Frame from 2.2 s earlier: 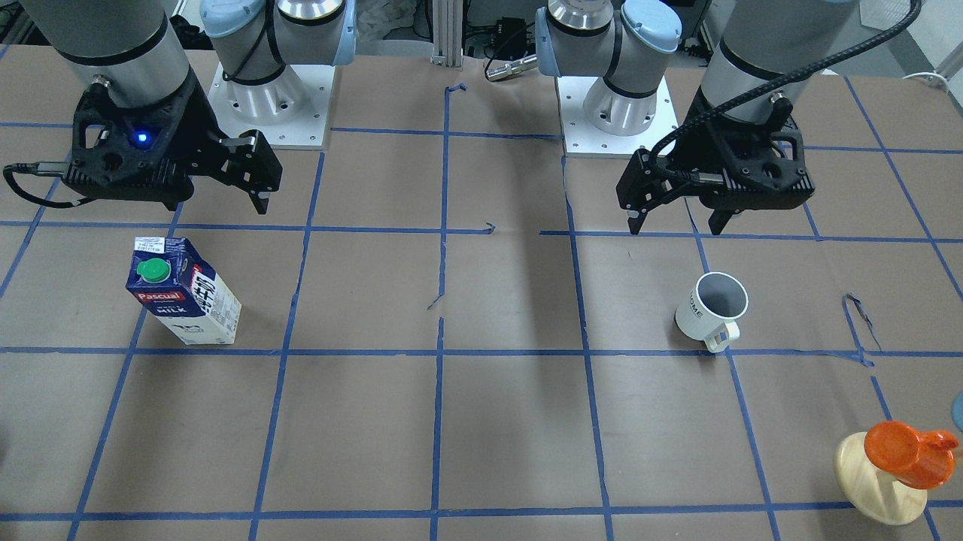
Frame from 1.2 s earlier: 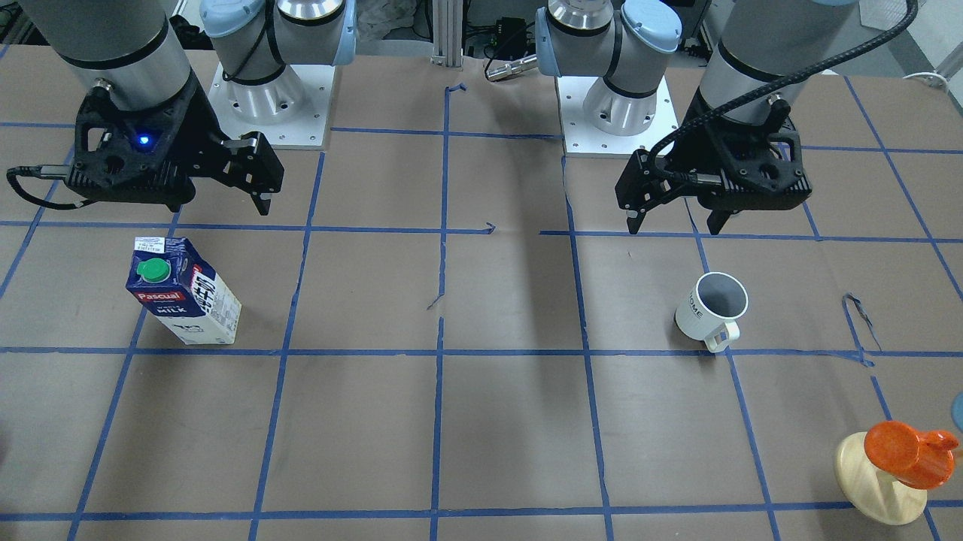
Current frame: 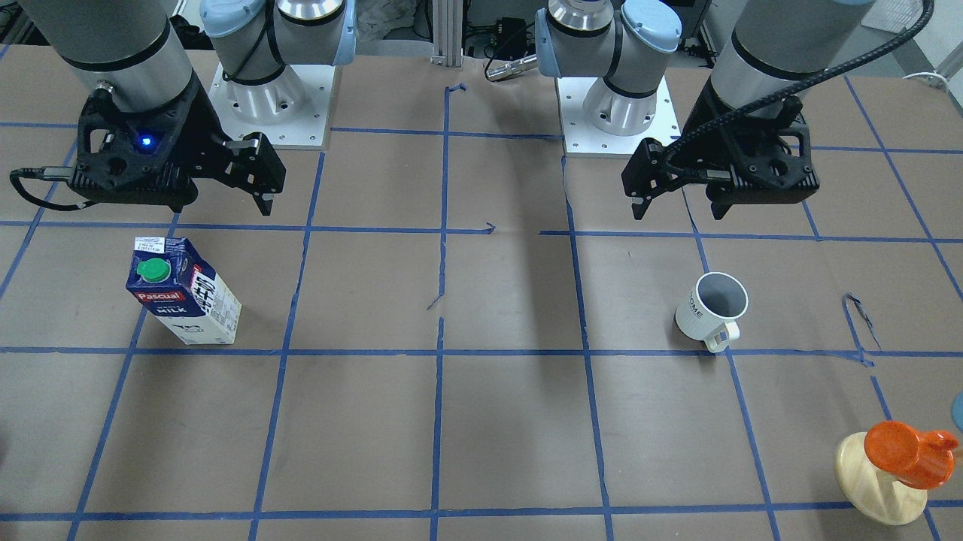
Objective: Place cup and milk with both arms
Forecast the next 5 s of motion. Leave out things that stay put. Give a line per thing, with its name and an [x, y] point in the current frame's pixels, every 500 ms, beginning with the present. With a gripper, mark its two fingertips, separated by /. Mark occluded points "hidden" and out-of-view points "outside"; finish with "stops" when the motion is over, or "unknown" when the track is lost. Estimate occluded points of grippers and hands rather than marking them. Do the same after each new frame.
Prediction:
blue and white milk carton: [185, 295] [185, 295] [185, 295] [185, 295] [185, 295] [185, 295] [185, 295] [185, 295] [188, 296] [198, 300] [209, 305]
white mug: [712, 310] [712, 310] [712, 310] [712, 310] [712, 310] [707, 310] [693, 312] [640, 312] [547, 311] [515, 309] [484, 308]
robot's left gripper: [712, 213]/[640, 214] [712, 214]/[640, 215] [767, 222]/[700, 220] [749, 264]/[693, 263] [719, 290]/[669, 290] [702, 294]/[674, 294] [692, 298]/[690, 298] [625, 300]/[622, 301] [511, 295]/[509, 296] [453, 299]/[450, 299] [442, 300]/[440, 300]
robot's right gripper: [264, 208]/[183, 205] [263, 211]/[183, 208] [233, 234]/[156, 231] [194, 265]/[124, 265] [186, 274]/[117, 276] [188, 273]/[121, 273] [199, 271]/[136, 272] [200, 273]/[146, 274] [193, 274]/[153, 275] [185, 275]/[152, 275] [185, 278]/[151, 278]

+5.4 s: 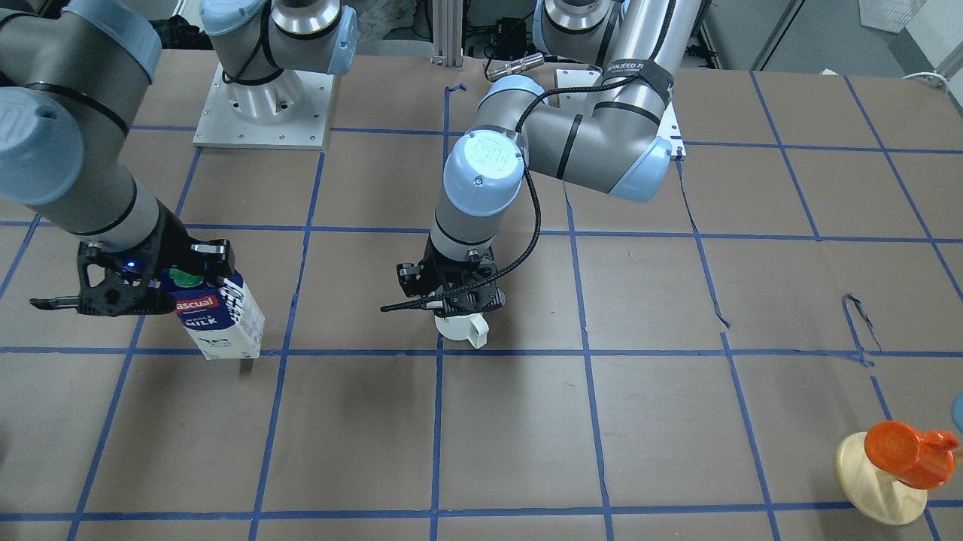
blue and white milk carton: [217, 308] [285, 298] [352, 287] [389, 283] [396, 283] stops
robot's left gripper: [450, 298]/[428, 301] [525, 297]/[475, 300] [645, 277]/[591, 273] [686, 257]/[629, 253] [692, 252]/[632, 248] [690, 259]/[630, 255] [691, 259]/[630, 255] [692, 258]/[631, 254] [693, 253]/[631, 249] [717, 243]/[648, 242] [716, 232]/[645, 232]
robot's right gripper: [216, 280]/[182, 281] [299, 272]/[266, 272] [367, 259]/[335, 258] [404, 254]/[373, 253] [411, 259]/[381, 258] [421, 261]/[371, 259] [420, 260]/[357, 258] [355, 249]/[280, 245] [237, 224]/[154, 224] [220, 204]/[138, 203] [223, 203]/[142, 202]

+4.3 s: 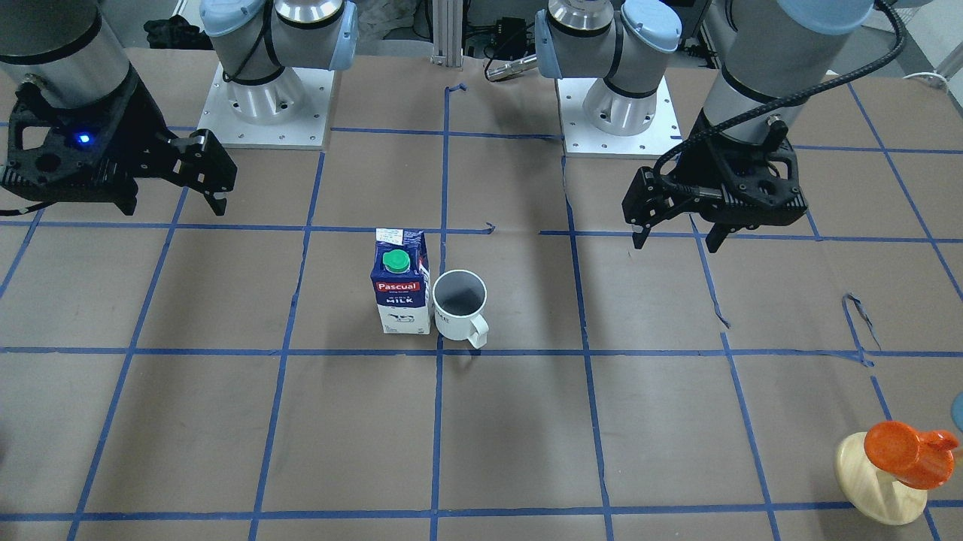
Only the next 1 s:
robot's left gripper: [705, 248]/[639, 245] [718, 237]/[647, 237] [715, 229]/[644, 229]

